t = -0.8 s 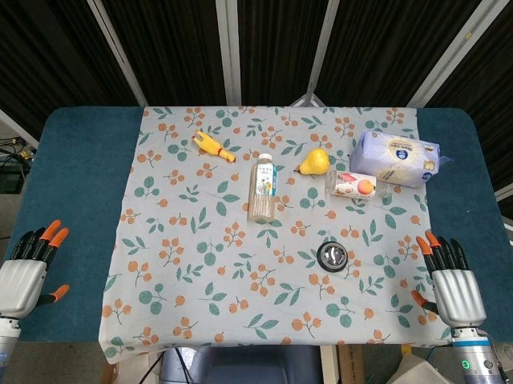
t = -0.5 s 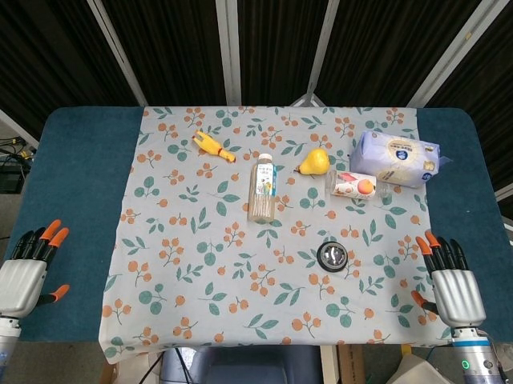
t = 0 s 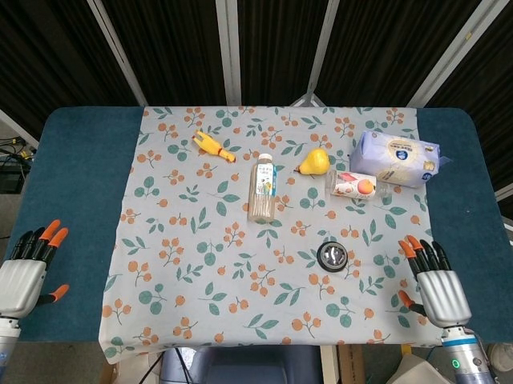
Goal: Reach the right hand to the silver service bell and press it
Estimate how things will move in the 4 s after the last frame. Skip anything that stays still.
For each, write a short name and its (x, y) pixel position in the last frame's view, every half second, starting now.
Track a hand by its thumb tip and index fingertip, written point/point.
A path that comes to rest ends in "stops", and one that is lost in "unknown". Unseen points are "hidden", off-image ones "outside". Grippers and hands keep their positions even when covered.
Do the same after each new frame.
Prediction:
right robot hand: (400, 292)/(400, 242) (376, 282)/(365, 245) (360, 278)/(344, 247) (353, 279)/(337, 247) (352, 281)/(336, 248) (354, 283)/(337, 250) (370, 284)/(359, 246) (397, 284)/(395, 238) (414, 284)/(417, 234)

